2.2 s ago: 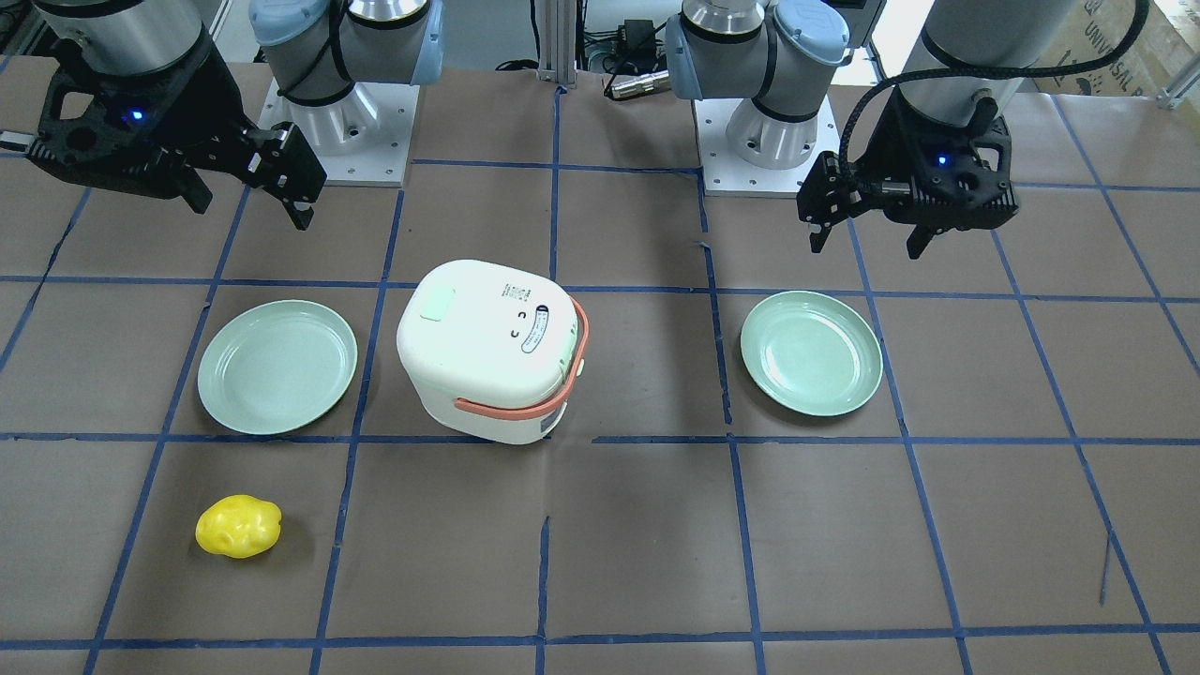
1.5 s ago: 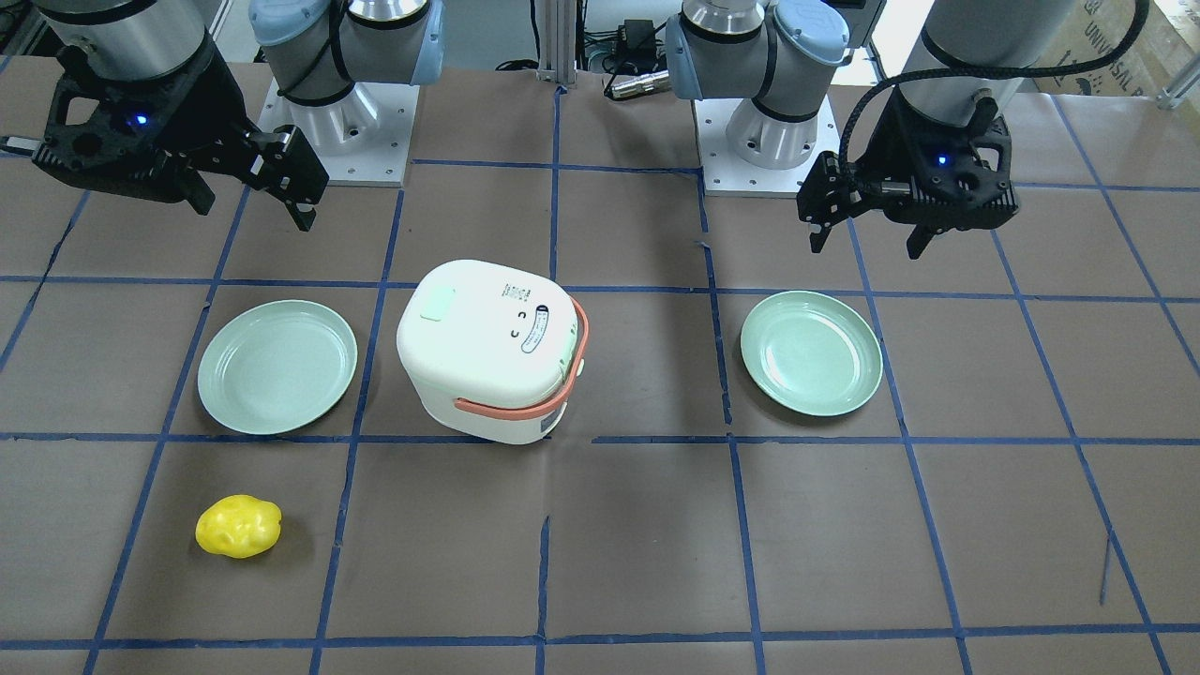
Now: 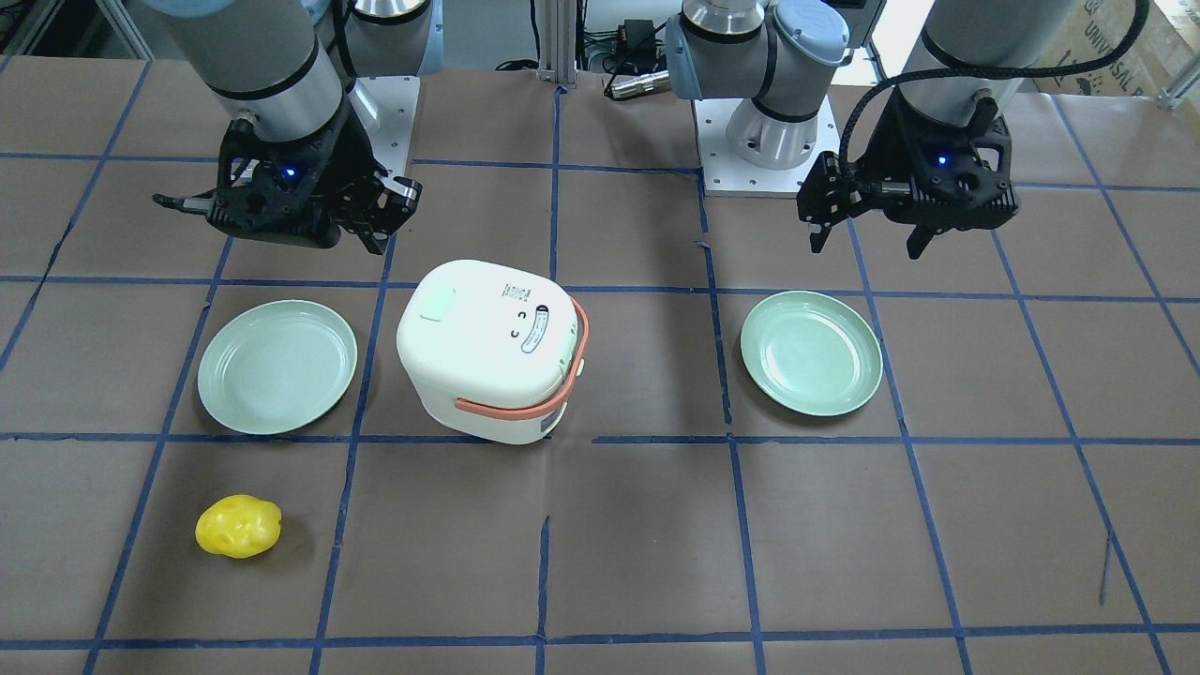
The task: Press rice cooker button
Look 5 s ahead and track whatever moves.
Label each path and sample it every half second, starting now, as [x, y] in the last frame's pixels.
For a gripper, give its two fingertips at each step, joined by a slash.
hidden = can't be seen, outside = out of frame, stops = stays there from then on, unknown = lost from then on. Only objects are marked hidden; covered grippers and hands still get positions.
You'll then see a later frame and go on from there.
robot's right gripper: [377, 245]/[376, 245] [409, 275]/[408, 275] [431, 287]/[430, 287] [433, 297]/[432, 297] [431, 302]/[430, 302] stops

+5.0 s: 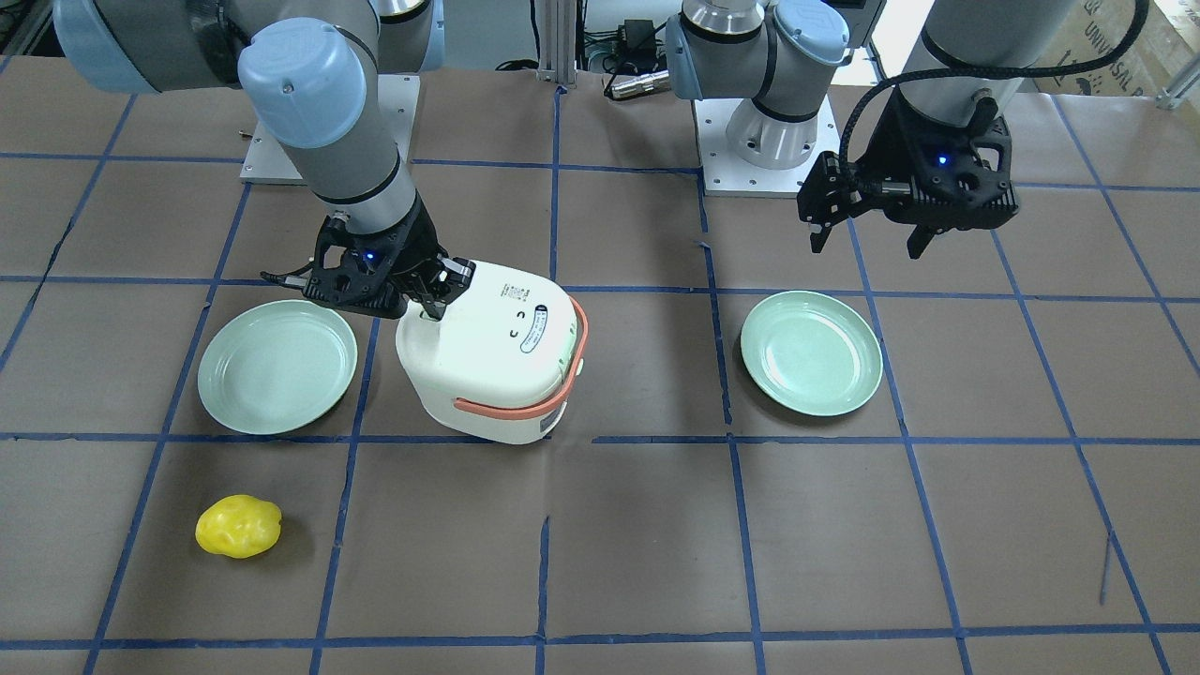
robot's right gripper: [437, 310]/[435, 309] [438, 313]/[436, 312] [439, 312]/[436, 312] [439, 311]/[436, 310] [437, 307]/[431, 306] [421, 294]/[409, 292] [350, 264]/[309, 260] [274, 233]/[194, 237] [263, 233]/[160, 236] [281, 243]/[175, 241] [322, 230]/[216, 233]

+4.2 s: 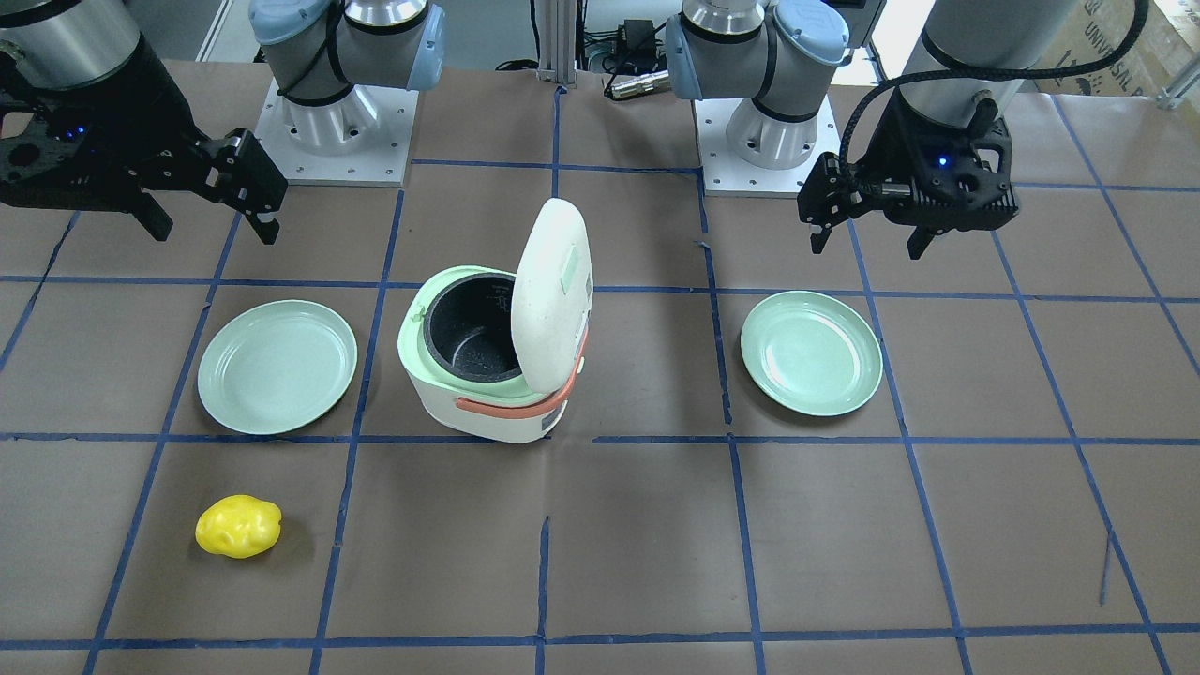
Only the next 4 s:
robot's right gripper: [269, 239]/[167, 238] [300, 238]/[193, 238] [326, 228]/[222, 231] stops

